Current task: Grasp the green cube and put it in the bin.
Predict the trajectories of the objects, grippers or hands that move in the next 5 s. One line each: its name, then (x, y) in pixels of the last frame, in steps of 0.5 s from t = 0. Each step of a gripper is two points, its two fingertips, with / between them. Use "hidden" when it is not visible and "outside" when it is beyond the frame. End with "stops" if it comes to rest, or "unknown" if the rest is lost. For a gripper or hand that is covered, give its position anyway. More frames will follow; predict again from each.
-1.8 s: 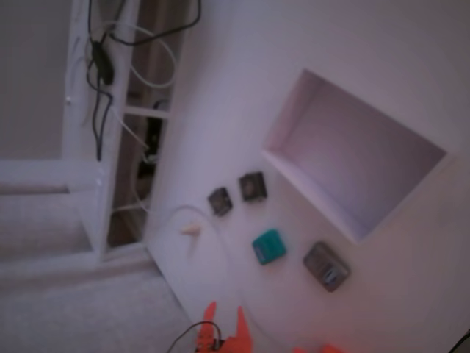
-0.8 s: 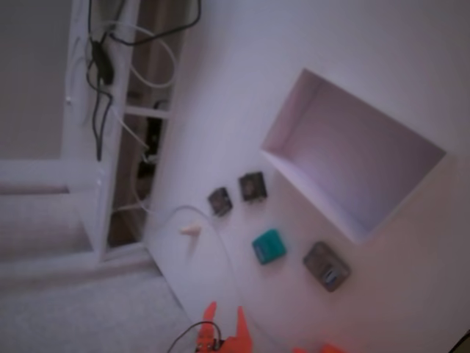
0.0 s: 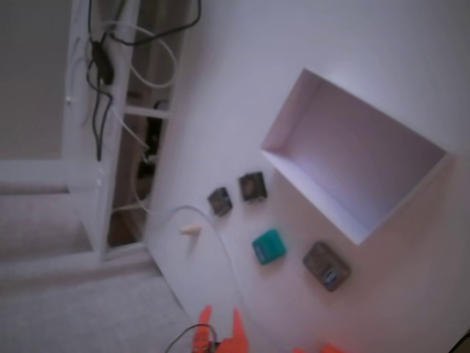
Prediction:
green box-shaped case: (269, 246) (269, 246) (269, 246) (269, 246) (269, 246) (269, 245) (269, 244) (248, 226) (228, 207) (268, 179) (308, 151)
orange robot gripper: (209, 306)/(236, 310) (213, 280)/(244, 297) (217, 253)/(251, 285) (221, 227)/(259, 273) (242, 216)/(278, 260) (253, 225)/(282, 263) (259, 232)/(279, 258) (239, 215)/(260, 240) (218, 198)/(240, 221) (185, 212)/(217, 228) (151, 226)/(195, 235)

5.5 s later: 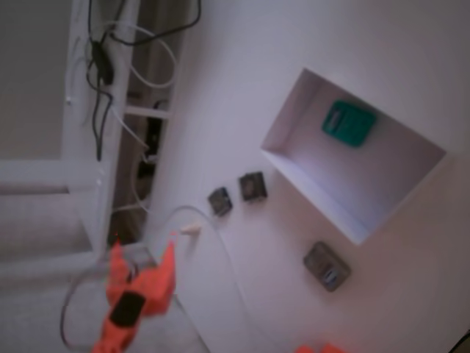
orange robot gripper: (117, 240)/(172, 241) (158, 265)/(195, 265) (199, 289)/(217, 289) (239, 310)/(242, 310) (242, 311)/(245, 311) stops

